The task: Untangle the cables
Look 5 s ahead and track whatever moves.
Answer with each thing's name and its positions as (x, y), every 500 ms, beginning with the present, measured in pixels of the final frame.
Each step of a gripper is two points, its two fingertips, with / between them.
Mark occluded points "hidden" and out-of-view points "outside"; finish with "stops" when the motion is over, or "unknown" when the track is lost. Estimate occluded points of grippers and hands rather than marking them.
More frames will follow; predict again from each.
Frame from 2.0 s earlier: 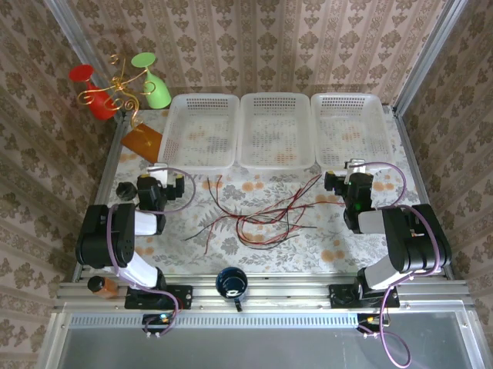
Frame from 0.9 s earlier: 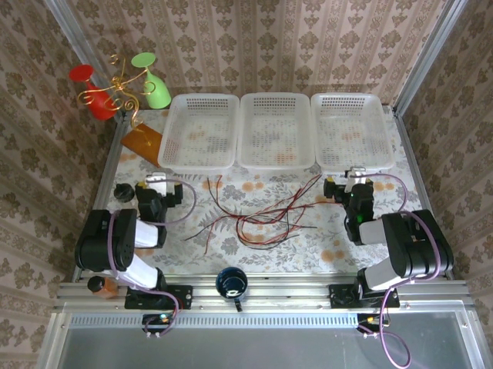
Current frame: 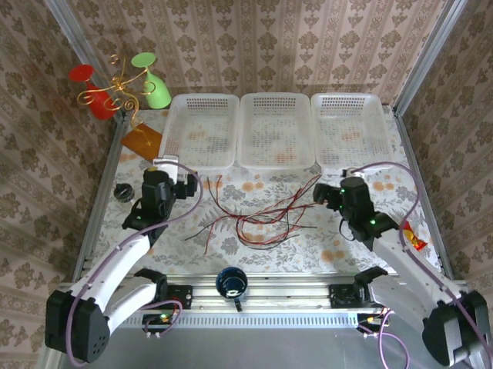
black cable: (267, 232) (267, 232) (267, 232) (267, 232) (267, 231) (267, 228) (267, 224) (268, 220) (269, 216) (269, 210) (269, 206)
white cable: (267, 231) (267, 231) (267, 231) (267, 231) (268, 230) (268, 229) (270, 226) (271, 224) (271, 222) (273, 220) (274, 216)
robot's left gripper: (160, 169)/(190, 171) (195, 188)/(221, 192) (207, 195)/(231, 199) (209, 196)/(233, 199) (216, 194)/(239, 198) (240, 187)/(257, 195) (272, 200)/(284, 213) (287, 206)/(291, 210) (284, 200)/(285, 200) (285, 192)/(285, 192) (285, 189)/(285, 189)
robot's right gripper: (321, 186)/(347, 192) (287, 209)/(297, 210) (281, 208)/(288, 209) (283, 211)/(290, 213) (286, 214)/(287, 214) (288, 198)/(289, 198) (288, 188)/(288, 188) (284, 181)/(284, 181) (302, 172)/(313, 179) (301, 206)/(309, 216) (283, 203)/(289, 210)

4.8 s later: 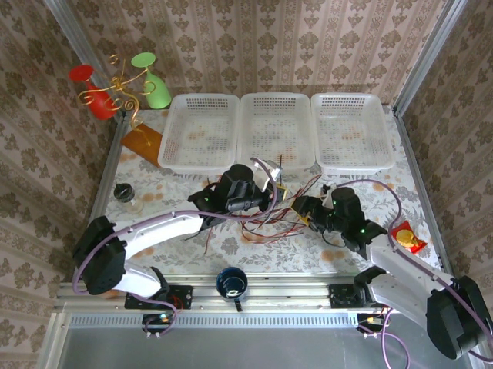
black cable: (269, 208) (268, 202) (266, 192) (255, 174) (236, 164) (221, 164) (208, 169) (177, 175) (183, 184) (189, 192) (192, 196)
white cable: (273, 219) (276, 211) (280, 200) (292, 178) (302, 169) (316, 167) (337, 168) (358, 168) (359, 141) (360, 115) (354, 104)
black cable: (271, 223) (272, 221) (273, 218) (275, 210) stops
red cable: (270, 224) (271, 222) (273, 218) (274, 211) stops
robot's left gripper: (285, 190)/(285, 190) (281, 187)/(282, 188) (255, 164)/(255, 164) (221, 148)/(221, 148) (195, 147)/(195, 147) (177, 155)/(178, 155) (154, 159)/(154, 159) (136, 168)/(136, 168) (164, 164)/(164, 164) (186, 152)/(186, 152) (190, 152)/(191, 152)
robot's right gripper: (290, 205)/(297, 213) (280, 199)/(280, 200) (290, 175)/(290, 175) (307, 157)/(307, 157) (324, 150)/(324, 150) (343, 147)/(343, 147) (369, 153)/(369, 153) (398, 165)/(398, 165) (391, 156)/(392, 156) (406, 79)/(407, 79) (401, 16)/(401, 16)

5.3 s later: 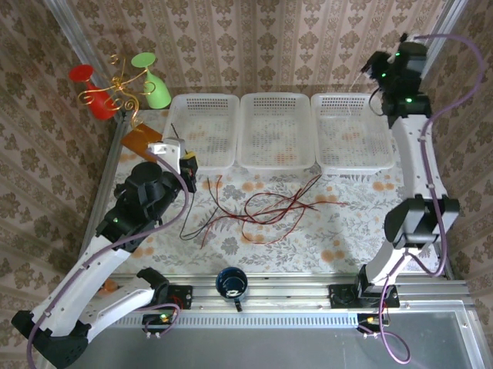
black cable: (193, 197) (194, 198) (200, 188) (216, 125) (247, 96) (272, 88) (273, 150) (273, 149) (277, 147) (282, 145) (282, 145)
white cable: (348, 104) (340, 135) stops
robot's left gripper: (193, 154)/(193, 154) (196, 155)/(196, 155) (200, 145)/(200, 145) (223, 85)/(223, 85) outside (278, 61)/(278, 61) (277, 138)/(277, 138) (275, 140)/(277, 140) (268, 137)/(284, 140) (256, 131)/(273, 137) (245, 181)/(259, 188)
robot's right gripper: (375, 56)/(375, 56) (334, 134)/(335, 134) (330, 133)/(346, 139) (332, 125)/(353, 135) (338, 137)/(358, 149) (339, 147)/(359, 159) (337, 159)/(356, 171) (337, 162)/(356, 173) (336, 165)/(355, 176) (324, 200)/(338, 209) (315, 207)/(324, 217)

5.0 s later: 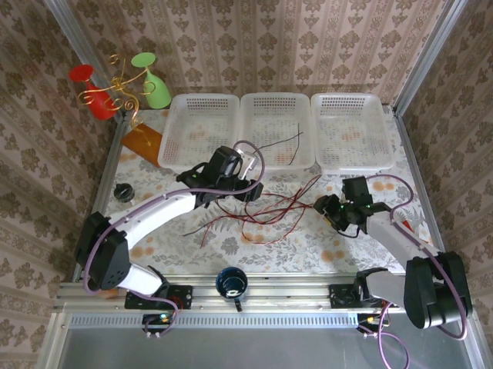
robot's left gripper: (245, 181)/(259, 188) (251, 184)/(265, 190) (251, 184)/(265, 190) (251, 184)/(265, 191) (253, 188)/(266, 195) (253, 188)/(267, 196) (254, 189)/(268, 197) (255, 190)/(268, 198) (265, 187)/(275, 202) (281, 180)/(287, 194) (299, 177)/(302, 187)
robot's right gripper: (315, 207)/(324, 217) (316, 205)/(322, 213) (316, 208)/(320, 214) (317, 208)/(320, 213) (320, 204)/(324, 209) (319, 202)/(321, 206) (317, 203)/(320, 207) (318, 202)/(318, 202) (319, 194)/(319, 194) (305, 182)/(305, 182) (303, 181)/(303, 182)

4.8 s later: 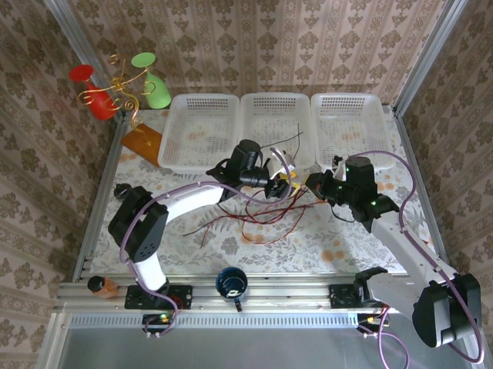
black cable: (276, 201) (276, 200) (276, 198) (277, 193) (278, 190) (278, 188) (279, 185) (284, 167) (290, 145) (291, 137) (308, 142)
red cable: (274, 201) (274, 201) (274, 199) (272, 193) (271, 190) (271, 187) (270, 185) (258, 167) (244, 144) (220, 141) (210, 151)
robot's left gripper: (295, 176)/(299, 187) (301, 181)/(303, 188) (300, 181)/(300, 181) (294, 154)/(294, 155) (289, 149)/(289, 150) (286, 145)/(286, 145) (279, 144)/(279, 144) (244, 128)/(244, 128) (190, 124)/(191, 124) (154, 138)/(154, 138) (130, 152)/(130, 152)
robot's right gripper: (304, 181)/(304, 181) (303, 181)/(303, 181) (303, 171)/(310, 179) (314, 170)/(324, 178) (291, 167)/(301, 173) (287, 158)/(291, 161) (288, 152)/(288, 153) (301, 129)/(302, 130) (326, 127)/(327, 127) (354, 128)/(356, 128) (381, 131)/(382, 132)

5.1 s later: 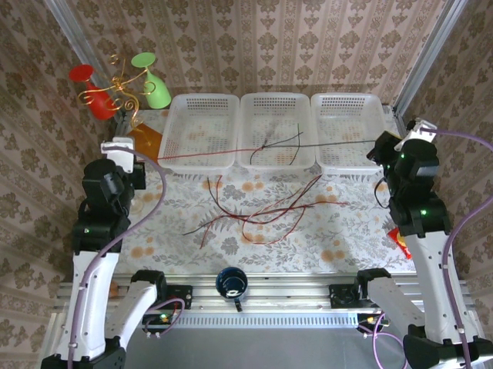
black cable: (312, 144) (314, 171) (324, 185) (336, 193) (349, 205) (377, 212) (398, 213) (385, 193) (349, 135) (291, 96) (270, 65)
red cable: (210, 154) (216, 178) (208, 192) (203, 198) (187, 211) (177, 206) (174, 199) (197, 189) (222, 193) (245, 197) (249, 198)
robot's left gripper: (127, 155)/(127, 155) (112, 171)/(112, 171) (98, 185)/(98, 184) (89, 194)/(90, 194) (87, 191)/(87, 191) (84, 189)/(84, 189) (82, 183)/(82, 183) (131, 147)/(131, 147) (176, 146)/(176, 146) (196, 165)/(196, 165) (197, 173)/(198, 173)
robot's right gripper: (388, 133)/(389, 134) (413, 145)/(415, 146) (432, 161)/(433, 162) (452, 179)/(453, 181) (463, 193)/(464, 194) (475, 194)/(475, 195) (487, 199)/(488, 200) (442, 155)/(444, 156) (376, 84)/(377, 85) (320, 17)/(322, 17) (281, 8)/(283, 8)

